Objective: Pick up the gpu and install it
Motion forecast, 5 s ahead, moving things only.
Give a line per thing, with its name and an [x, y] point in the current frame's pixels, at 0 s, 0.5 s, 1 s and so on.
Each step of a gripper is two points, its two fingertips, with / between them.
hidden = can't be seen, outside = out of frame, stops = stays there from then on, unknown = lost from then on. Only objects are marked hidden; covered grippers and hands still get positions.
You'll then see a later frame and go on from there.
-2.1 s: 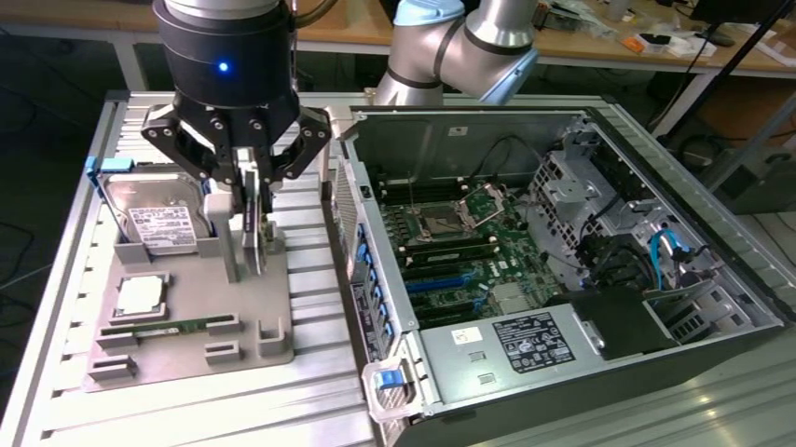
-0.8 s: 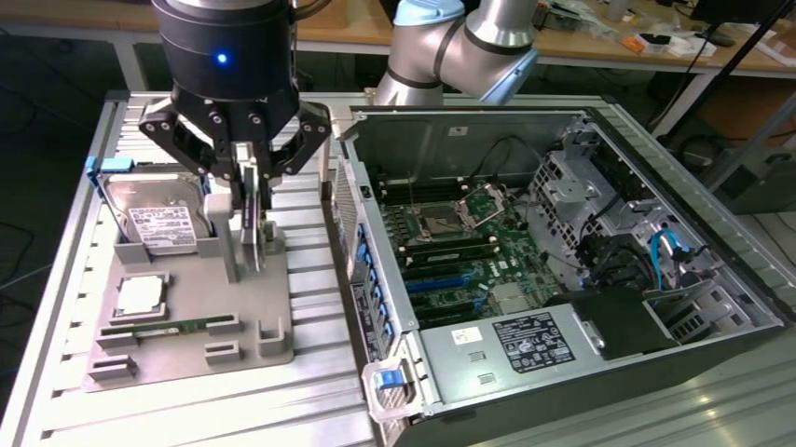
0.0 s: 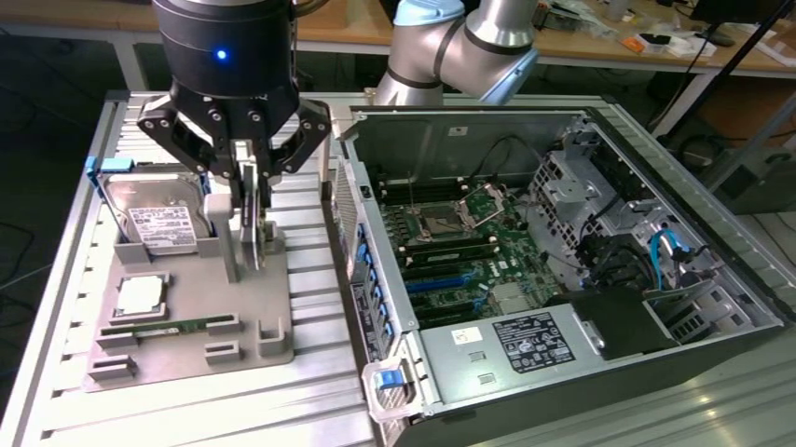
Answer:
graphics card: [251, 209] [250, 208] [250, 206] [249, 203] [248, 200] [247, 196] [247, 193] stops
gripper: [264, 202]/[244, 202] [263, 201]/[243, 201] [263, 199]/[242, 200] [262, 197]/[241, 197] [261, 194]/[240, 194] [260, 190]/[239, 191] [258, 187]/[237, 187] stops

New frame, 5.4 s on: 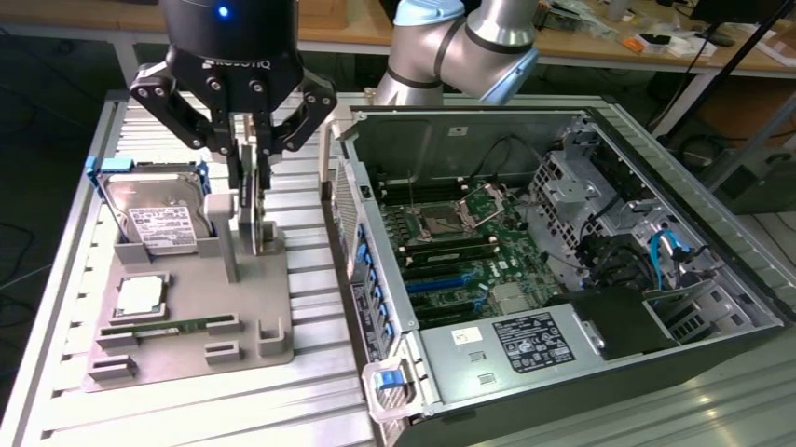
graphics card: [251, 189] [251, 186] [256, 185] [264, 184] [279, 184] [280, 184] [286, 183] [295, 183] [302, 183] [308, 182] [314, 181]
gripper: [262, 183]/[241, 183] [262, 178]/[241, 178] [267, 178]/[246, 177] [276, 177]/[255, 177] [288, 176]/[267, 176] [289, 176]/[268, 175] [297, 175]/[277, 175] [306, 175]/[286, 174] [312, 174]/[292, 174] [316, 174]/[296, 173] [323, 173]/[303, 172]

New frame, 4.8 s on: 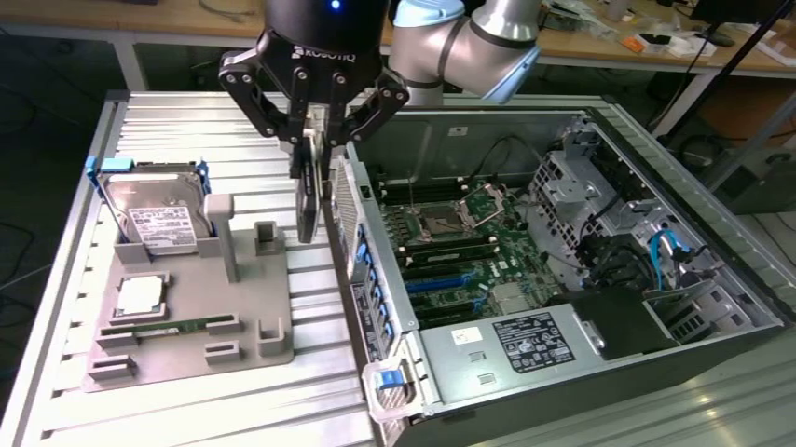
graphics card: [312, 181] [316, 180] [316, 180] [316, 180] [317, 180] [321, 178] [325, 176] [331, 175] [340, 175] [354, 175] [376, 175]
gripper: [320, 173]/[300, 173] [324, 173]/[304, 172] [324, 172]/[304, 171] [324, 172]/[304, 171] [324, 172]/[304, 171] [324, 172]/[304, 171] [329, 167]/[309, 167] [339, 167]/[320, 166] [351, 167]/[332, 167] [368, 168]/[349, 168] [389, 168]/[370, 169]

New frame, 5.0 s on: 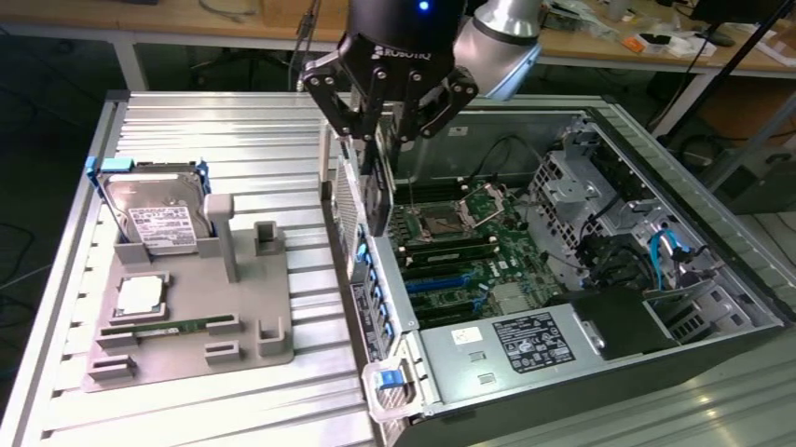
graphics card: [376, 175] [394, 175] [413, 175] [432, 175] [448, 175] [458, 174] [469, 174] [487, 174] [494, 174] stops
gripper: [389, 168]/[370, 169] [407, 168]/[390, 168] [426, 168]/[409, 168] [446, 168]/[429, 168] [462, 168]/[446, 168] [473, 167]/[457, 167] [484, 168]/[468, 168] [502, 169]/[486, 169] [510, 170]/[494, 170] stops

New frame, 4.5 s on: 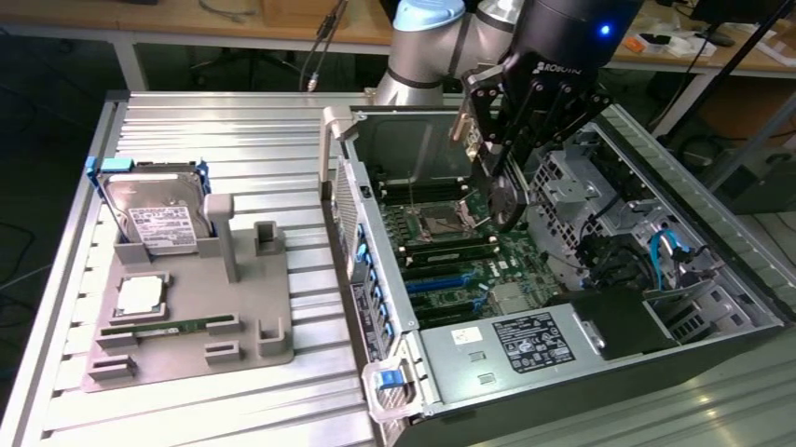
graphics card: [495, 174] [495, 174] [499, 173] [504, 172] [510, 171] [518, 171] [524, 171] [525, 171] [526, 171] [529, 171] [534, 170]
gripper: [510, 170]/[494, 170] [510, 170]/[494, 170] [513, 169]/[498, 169] [521, 169]/[506, 169] [528, 169]/[513, 169] [537, 169]/[522, 169] [542, 169]/[528, 169] [544, 169]/[529, 169] [544, 169]/[529, 169] [546, 168]/[531, 169] [552, 168]/[537, 168]

